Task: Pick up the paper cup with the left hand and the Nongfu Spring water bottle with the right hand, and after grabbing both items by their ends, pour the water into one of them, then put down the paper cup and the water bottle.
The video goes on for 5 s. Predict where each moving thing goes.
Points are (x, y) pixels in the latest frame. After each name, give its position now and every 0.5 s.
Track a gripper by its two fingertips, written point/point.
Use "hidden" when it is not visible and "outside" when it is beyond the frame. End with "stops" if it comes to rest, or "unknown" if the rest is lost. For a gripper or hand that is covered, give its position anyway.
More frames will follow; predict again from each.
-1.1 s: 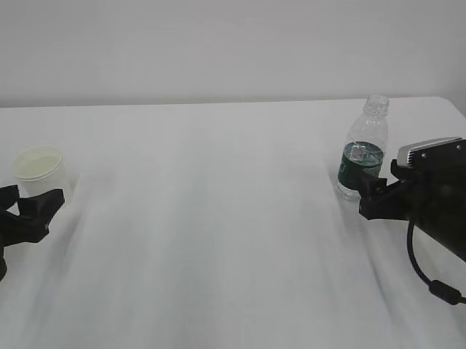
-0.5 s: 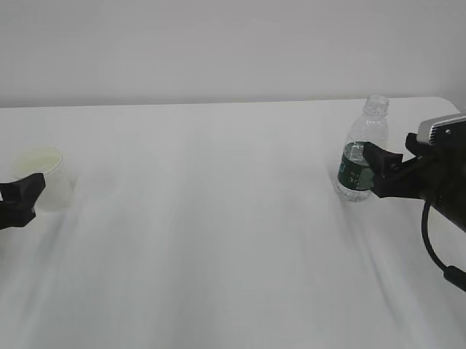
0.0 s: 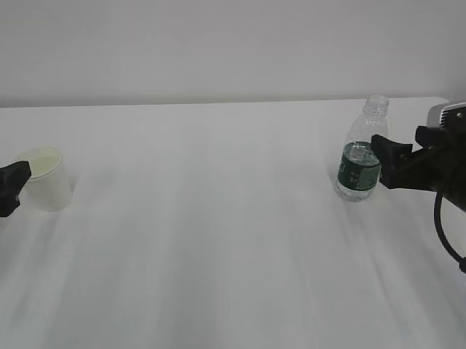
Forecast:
robot's left gripper: outside/(21, 168) outside outside outside outside outside outside outside stops
robot's right gripper: (377, 143)/(416, 134) (385, 140)/(426, 131) (400, 132)/(444, 122) (422, 127)/outside (451, 129)/outside (455, 159)/outside outside outside outside outside outside

